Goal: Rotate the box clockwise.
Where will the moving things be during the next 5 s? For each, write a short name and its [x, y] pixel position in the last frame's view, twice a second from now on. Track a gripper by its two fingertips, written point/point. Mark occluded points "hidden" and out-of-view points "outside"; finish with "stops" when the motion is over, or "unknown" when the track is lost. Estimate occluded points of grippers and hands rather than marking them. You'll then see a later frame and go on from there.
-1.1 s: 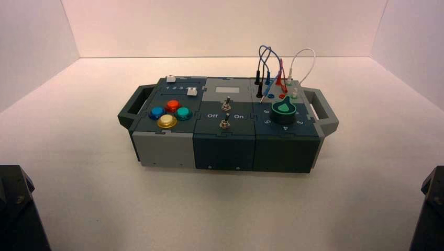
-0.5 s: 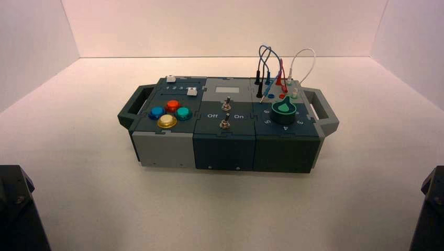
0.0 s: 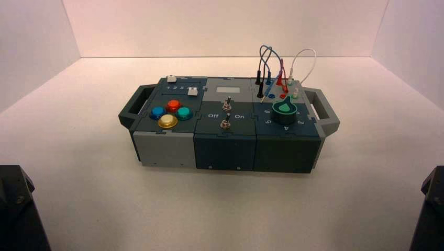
robot's left gripper: outside outside [154, 26]/[154, 26] [162, 80]/[162, 80] [153, 121]/[154, 121] [144, 156]/[145, 156] [152, 169]/[152, 169] [164, 169]/[164, 169] [172, 173]/[172, 173] [170, 167]/[170, 167] [163, 139]/[163, 139]
robot's right gripper: outside outside outside [319, 1]/[319, 1] [297, 33]/[297, 33] [284, 59]/[285, 59] [283, 69]/[283, 69] [280, 79]/[280, 79] [281, 83]/[282, 83] [284, 85]/[284, 85] [292, 91]/[292, 91]

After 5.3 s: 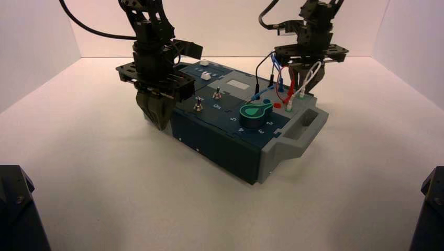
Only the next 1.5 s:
robot's left gripper: [162, 128]/[162, 128] [165, 116]/[165, 116] [165, 92]/[165, 92] [151, 42]/[151, 42]
robot's right gripper: [299, 98]/[299, 98] [301, 106]/[301, 106] [295, 102]/[295, 102] [299, 59]/[299, 59]

